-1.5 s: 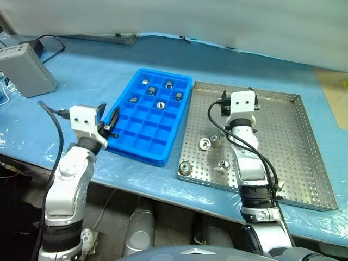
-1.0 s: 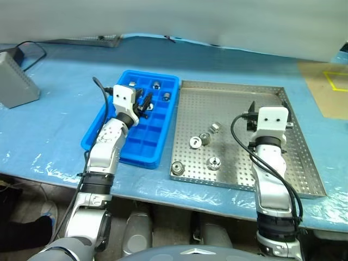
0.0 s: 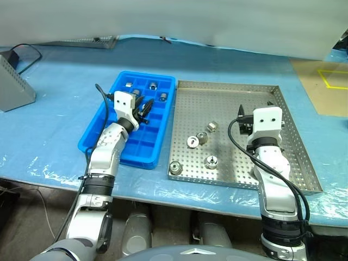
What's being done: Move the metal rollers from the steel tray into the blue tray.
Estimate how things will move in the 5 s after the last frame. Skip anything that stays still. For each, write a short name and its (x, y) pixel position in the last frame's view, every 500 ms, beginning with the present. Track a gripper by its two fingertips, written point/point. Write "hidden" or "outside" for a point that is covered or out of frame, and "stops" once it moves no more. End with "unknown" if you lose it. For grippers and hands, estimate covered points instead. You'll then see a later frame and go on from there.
metal roller: (192, 142) (193, 142) (194, 142) (195, 141) (200, 137) (207, 139) (208, 141) (208, 142) (208, 142) (209, 140) (209, 136)
metal roller: (202, 138) (202, 138) (203, 139) (204, 136) (207, 129) (211, 131) (210, 131) (209, 132) (209, 132) (209, 130) (208, 127)
metal roller: (212, 126) (212, 126) (213, 127) (212, 126) (211, 123) (211, 122) (207, 123) (206, 124) (205, 124) (205, 122) (202, 121)
left gripper: (144, 96)/(153, 99) (163, 112)/(168, 118) (182, 128)/(183, 137) (193, 139)/(192, 150) (196, 135)/(193, 146) (187, 134)/(183, 143) (199, 142)/(200, 151) (206, 144)/(208, 151) (207, 141)/(209, 148) (207, 139)/(209, 146) (206, 139)/(207, 146)
right gripper: (241, 104)/(269, 101) (236, 118)/(261, 110) (231, 132)/(253, 120) (227, 149)/(246, 134) (227, 156)/(245, 142) (224, 158)/(243, 144) (223, 160)/(243, 146) (222, 159)/(241, 146) (220, 158)/(239, 144) (220, 159)/(239, 144) (220, 162)/(238, 147)

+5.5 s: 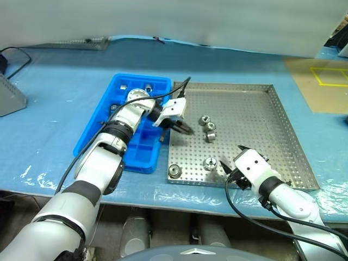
metal roller: (211, 136) (206, 136) hidden hidden hidden hidden hidden (213, 118) (210, 116) (212, 114) (222, 130)
metal roller: (210, 127) hidden hidden (207, 125) (207, 126) (206, 125) hidden hidden hidden (208, 107) (217, 122)
metal roller: (204, 120) hidden hidden hidden hidden hidden hidden hidden hidden (204, 98) (214, 114)
metal roller: (210, 164) (206, 162) (204, 162) (203, 161) (202, 161) (199, 160) (197, 159) (197, 158) (204, 160) (208, 162) (208, 162)
left gripper: (191, 129)/(193, 134) (213, 129)/(207, 141) (217, 122)/(199, 137) (218, 127)/(196, 136) (213, 129)/(194, 138) (209, 128)/(193, 136) (206, 122)/(196, 130) (213, 110)/(209, 120) (208, 103)/(207, 111) (208, 98)/(209, 104) (217, 112)/(218, 120)
right gripper: (220, 160)/(238, 146) (219, 162)/(237, 148) (215, 158)/(233, 145) (214, 157)/(233, 145) (213, 156)/(232, 144) (210, 154)/(231, 143) (209, 152)/(228, 141) (207, 146)/(225, 135) (207, 135)/(226, 123) (208, 127)/(227, 113) (210, 125)/(229, 111)

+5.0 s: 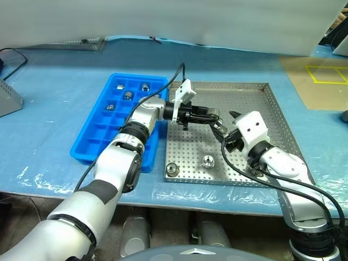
metal roller: (222, 130) (229, 130) (230, 131) (230, 130) hidden hidden hidden hidden (234, 152) (236, 154) (245, 159)
metal roller: (217, 122) (227, 124) (227, 125) (228, 125) (240, 141) (237, 140) (233, 138) (231, 142) (228, 151) (228, 156) (237, 160)
metal roller: (214, 114) (223, 116) (224, 117) (223, 114) (218, 92) (210, 104) (203, 116) (180, 104) (157, 92) (114, 96) (112, 117)
metal roller: (208, 162) (207, 161) (207, 161) (207, 162) (208, 162) (207, 162) (206, 161) (206, 161) (206, 161) (209, 163) (217, 165)
left gripper: (217, 112)/(218, 120) (226, 114)/(227, 122) (227, 115)/(228, 123) (226, 113)/(227, 119) (223, 92)/(224, 98) (214, 103)/(214, 110) (205, 113)/(204, 122) (183, 101)/(182, 110) (160, 90)/(160, 99) (117, 93)/(118, 102) (115, 114)/(117, 122)
right gripper: (210, 125)/(229, 111) (212, 128)/(230, 116) (216, 126)/(231, 118) (218, 124)/(230, 115) (234, 145)/(243, 134) (230, 143)/(240, 133) (226, 142)/(238, 132) (221, 134)/(234, 126) (213, 124)/(229, 116) (191, 112)/(207, 102) (177, 114)/(189, 100)

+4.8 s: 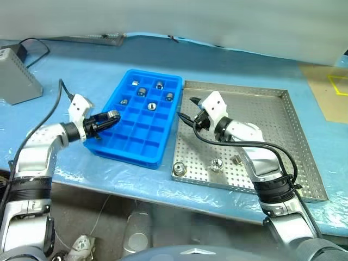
metal roller: (244, 158) (245, 159) (246, 159) (247, 159) (247, 153) (244, 150) (241, 149) (239, 148) (237, 149) (239, 150) (247, 156)
metal roller: (237, 160) (238, 161) (239, 161) (239, 160) (236, 156) (232, 153) (230, 152) (229, 151) (227, 153) (228, 154) (238, 159)
metal roller: (113, 115) (110, 119) (112, 121) (115, 123) (105, 127) (101, 130) (98, 132) (98, 133) (96, 134) hidden hidden
metal roller: (216, 165) (218, 165) (218, 165) (219, 165) (212, 163) (209, 161) (207, 161) (205, 160) (206, 149) (180, 118) (147, 106)
left gripper: (117, 113)/(118, 120) (113, 116)/(115, 124) (114, 106)/(121, 115) (123, 88)/(135, 97) (212, 111)/(216, 126) (212, 144)/(210, 159) (214, 153)/(209, 173) (213, 154)/(209, 173) (212, 144)/(211, 159) (186, 114)/(188, 124) (148, 100)/(155, 109)
right gripper: (177, 113)/(189, 98) (176, 116)/(188, 101) (179, 116)/(191, 103) (189, 113)/(202, 99) (235, 116)/(255, 107) (243, 126)/(264, 119) (243, 131)/(265, 124) (240, 133)/(262, 126) (235, 131)/(256, 123) (216, 121)/(233, 110) (191, 114)/(203, 100)

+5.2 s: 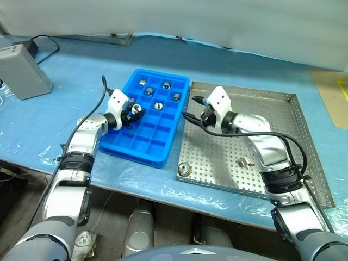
metal roller: (250, 160) (248, 158) (247, 158) (245, 155) (241, 150) (237, 146) (236, 146) (236, 146) (235, 145) stops
metal roller: (243, 162) (240, 161) (240, 160) (237, 158) (230, 153) (226, 150) (226, 149) (225, 149) (225, 148) stops
metal roller: hidden hidden hidden (109, 126) (100, 131) (93, 136) (91, 136) (91, 136) (90, 137) stops
metal roller: (136, 109) (129, 108) (137, 114) hidden (120, 120) (114, 122) (113, 123) (114, 123) (113, 123) (111, 125) (110, 125)
left gripper: (134, 103)/(144, 112) (128, 102)/(138, 112) (150, 101)/(160, 116) (203, 104)/(209, 121) (215, 122)/(219, 140) (218, 136)/(221, 154) (222, 144)/(225, 161) (219, 141)/(223, 157) (218, 138)/(223, 154) stops
right gripper: (181, 113)/(191, 98) (182, 116)/(193, 102) (196, 121)/(209, 108) (229, 129)/(246, 118) (241, 140)/(261, 131) (249, 152)/(271, 144) (251, 153)/(273, 145) (253, 153)/(275, 146) (250, 156)/(273, 148) (248, 158)/(270, 151) (245, 160)/(267, 152)

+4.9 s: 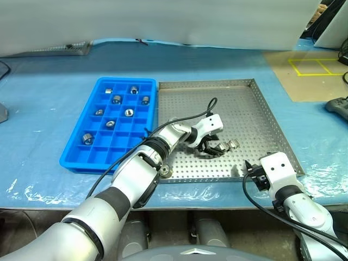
metal roller: (233, 144) (232, 144) (220, 131) (194, 125) (198, 130) (207, 134) (213, 136) (215, 136) (218, 132) stops
metal roller: (223, 147) (221, 145) (209, 132) (184, 125) (188, 130) (195, 133) (201, 134) (203, 134) (208, 131) (211, 132) (212, 131)
metal roller: (88, 139) (86, 140) (88, 139) (94, 134) (107, 128) (106, 129) (106, 129) (105, 130) stops
metal roller: (110, 125) (109, 125) (110, 124) hidden hidden hidden hidden (126, 118) stops
left gripper: (220, 139)/(224, 153) (221, 139)/(224, 152) (208, 126)/(212, 138) (183, 120)/(186, 130) (188, 125)/(190, 135) (196, 127)/(198, 139) (203, 129)/(204, 141) (205, 128)/(207, 140) (209, 126)/(211, 138) stops
right gripper: (245, 160)/(267, 152) (244, 161)/(266, 153) (231, 144)/(249, 132) (213, 132)/(228, 116) (203, 143)/(213, 124) (203, 144)/(213, 127) (203, 145)/(212, 129) (208, 141)/(213, 130) (213, 136)/(218, 125) (217, 136)/(218, 124) (230, 130)/(233, 118)

